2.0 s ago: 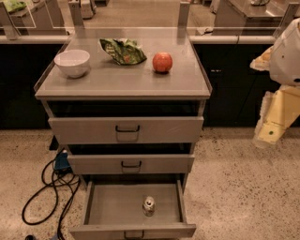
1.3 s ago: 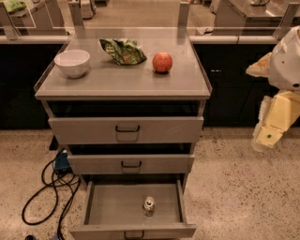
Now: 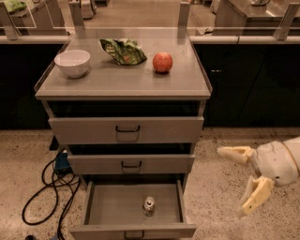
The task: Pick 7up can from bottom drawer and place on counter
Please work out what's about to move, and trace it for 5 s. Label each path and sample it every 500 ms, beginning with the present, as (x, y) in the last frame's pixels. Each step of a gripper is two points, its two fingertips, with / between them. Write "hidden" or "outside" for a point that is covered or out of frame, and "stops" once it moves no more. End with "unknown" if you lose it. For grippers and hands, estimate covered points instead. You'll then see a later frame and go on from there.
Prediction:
robot gripper: (217, 150)/(238, 216) (206, 167)/(228, 228) (202, 176)/(218, 234) (200, 179)/(204, 237) (191, 180)/(181, 238) (190, 176)/(175, 234) (191, 179)/(171, 237) (178, 184)/(156, 238) (179, 183)/(155, 238) (176, 179)/(151, 229) (168, 170)/(140, 215)

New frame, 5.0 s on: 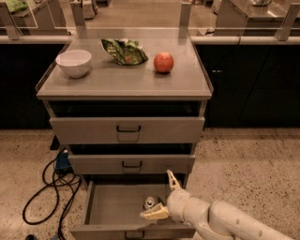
robot gripper: (168, 170)/(140, 215) (151, 167)/(127, 214) (146, 166)/(124, 214) (153, 167)/(131, 208) (158, 168)/(135, 205) (164, 170)/(142, 205) (176, 173)/(152, 207) (179, 177)/(157, 211) (181, 184)/(161, 215) (183, 190)/(163, 219) (184, 195)/(162, 222)

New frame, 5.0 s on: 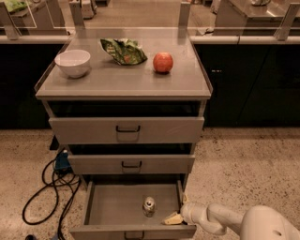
robot gripper: (184, 195)/(162, 222) (183, 193)/(161, 221) (181, 192)/(160, 220) (178, 191)/(158, 219) (175, 189)/(156, 217) (167, 184)/(152, 213) (165, 183)/(150, 211) (161, 187)/(147, 215) (158, 192)/(144, 219) (154, 195)/(144, 215) (150, 197)/(144, 211)

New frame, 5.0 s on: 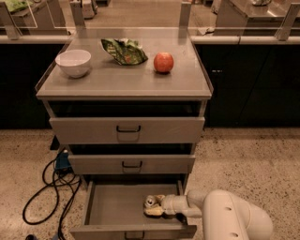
silver 7up can: (150, 205) (150, 203) (150, 201) (146, 201) (144, 200) (145, 200) (146, 196) (146, 193) (145, 192) (138, 180) (129, 160)
robot gripper: (150, 197)/(144, 211) (150, 195)/(144, 209) (150, 192)/(144, 206) (146, 192)/(140, 208) (145, 190)/(138, 208) (145, 189)/(139, 209) (145, 183)/(139, 206) (145, 180)/(138, 203) (144, 179)/(137, 202) (138, 165)/(129, 191) (131, 144)/(120, 172)

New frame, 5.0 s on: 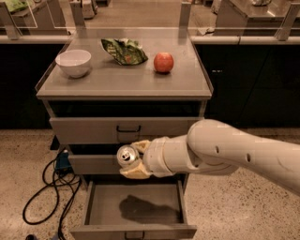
silver 7up can: (129, 160) (129, 153) (130, 147) (134, 122) (139, 97) (142, 76) (143, 64) (145, 68) (147, 72) (146, 69) (145, 66)
robot gripper: (131, 144)/(120, 172) (131, 137)/(119, 165) (132, 132)/(120, 158) (137, 107)/(124, 133) (143, 82)/(128, 107) (147, 61)/(131, 86) (147, 49)/(132, 71) (148, 53)/(135, 72) (148, 57)/(138, 73) (147, 54)/(138, 70) (147, 52)/(137, 67)

